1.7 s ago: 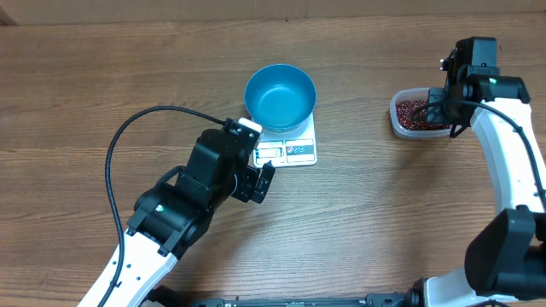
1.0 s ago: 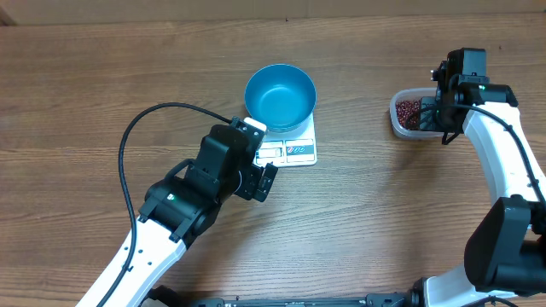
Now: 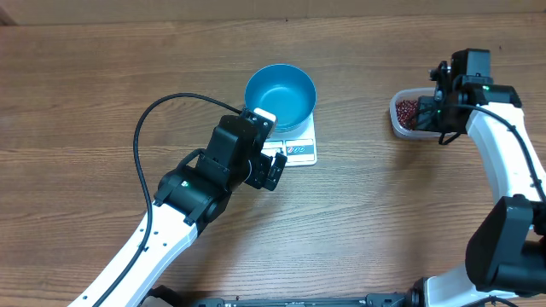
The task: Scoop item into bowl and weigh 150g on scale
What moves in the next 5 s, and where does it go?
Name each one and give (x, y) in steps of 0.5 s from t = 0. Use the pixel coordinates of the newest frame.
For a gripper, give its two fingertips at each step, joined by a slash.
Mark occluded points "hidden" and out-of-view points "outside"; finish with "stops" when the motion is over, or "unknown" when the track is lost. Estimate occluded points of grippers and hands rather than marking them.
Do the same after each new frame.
red measuring scoop: hidden (436, 115) (434, 114) (428, 115) (426, 115) (426, 115) (425, 115) (424, 115) (422, 115) stops
robot's left gripper: (240, 137)/(280, 156) (245, 132)/(285, 152) (247, 126)/(288, 146) (248, 124)/(289, 144) stops
robot's right gripper: (425, 120)/(425, 120) (444, 120)/(444, 120) (439, 119)/(439, 119) (432, 125)/(432, 125) (428, 125)/(428, 125) (427, 125)/(427, 125) (426, 125)/(426, 125) stops

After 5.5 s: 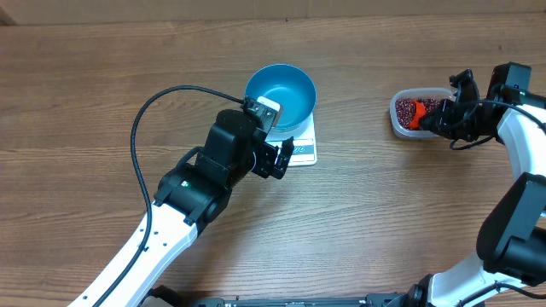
red measuring scoop: (418, 114) (419, 112) (429, 111) (418, 111) (390, 105) (362, 100) (334, 95) (309, 91) (294, 86) (289, 85) (295, 85)
robot's right gripper: (421, 122)/(421, 122) (428, 120)/(428, 120) (441, 120)/(441, 120) (436, 121)/(436, 121) (424, 116)/(424, 116) (390, 112)/(390, 112) (352, 105)/(352, 105) (326, 100)/(326, 100) (312, 96)/(312, 96) (310, 96)/(310, 96) (314, 94)/(314, 94)

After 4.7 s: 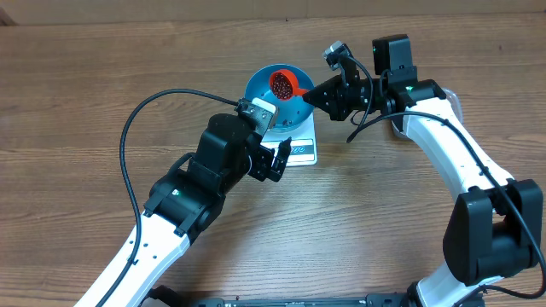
red measuring scoop: (288, 86) (299, 84) (297, 82) (295, 79) (296, 75) (297, 73) (294, 74) (297, 73) (307, 70) (375, 74) (434, 91)
robot's left gripper: (246, 121)/(288, 142) (246, 120)/(289, 141) (246, 120)/(289, 141) (246, 121)/(288, 141) (244, 128)/(285, 149) (240, 133)/(282, 160) (240, 136)/(280, 165) stops
robot's right gripper: (309, 96)/(309, 96) (315, 95)/(315, 95) (303, 100)/(303, 100) (308, 97)/(308, 97) (312, 95)/(312, 95) (311, 92)/(311, 92) (309, 92)/(309, 92) (312, 93)/(312, 93) (318, 91)/(318, 91) (392, 94)/(392, 94) (443, 115)/(443, 115)

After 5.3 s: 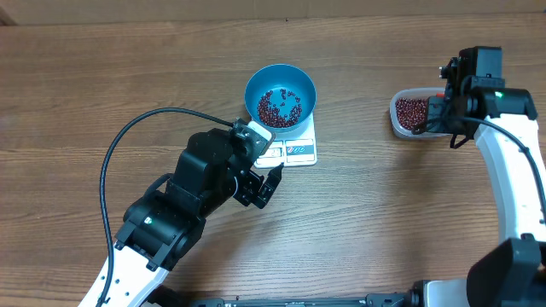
red measuring scoop: (440, 96) hidden hidden hidden hidden (428, 113) (422, 112) (417, 112) (416, 113) (419, 112) (428, 111)
robot's right gripper: (440, 120)/(440, 120) (445, 124)/(445, 124) (438, 125)/(438, 125) (429, 123)/(429, 123) (428, 122)/(428, 122) (430, 119)/(430, 119) (423, 121)/(423, 121) (416, 120)/(416, 120) (422, 121)/(422, 121) (423, 121)/(423, 121) (442, 122)/(442, 122)

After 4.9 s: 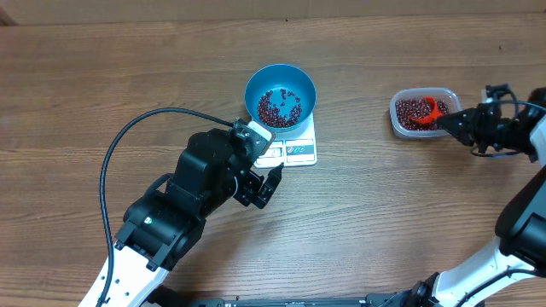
red measuring scoop: (427, 112) (430, 107) (414, 96) (369, 89) (334, 88) (308, 89) (294, 89) (291, 84) (293, 80) (306, 71) (325, 60)
robot's right gripper: (439, 121)/(439, 121) (443, 120)/(443, 120) (434, 111)/(434, 111) (387, 106)/(387, 106) (358, 103)/(358, 103) (328, 99)/(328, 99) (312, 102)/(312, 102) (315, 93)/(315, 93) (319, 88)/(319, 88) (307, 96)/(307, 96) (310, 91)/(310, 91)

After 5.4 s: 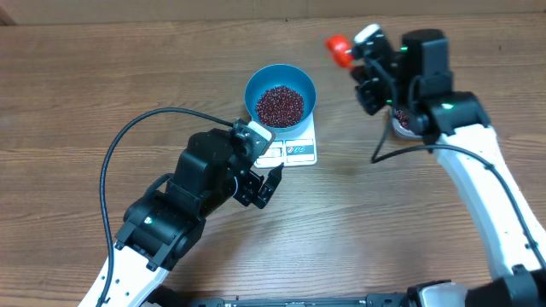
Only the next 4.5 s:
red measuring scoop: (340, 51) hidden hidden hidden hidden (418, 107) (418, 110) (419, 114) stops
robot's right gripper: (357, 74)/(357, 74) (426, 96)/(426, 96) (450, 108)/(450, 108) (434, 122)/(434, 122) (430, 129)/(430, 129) (421, 130)/(421, 130) stops

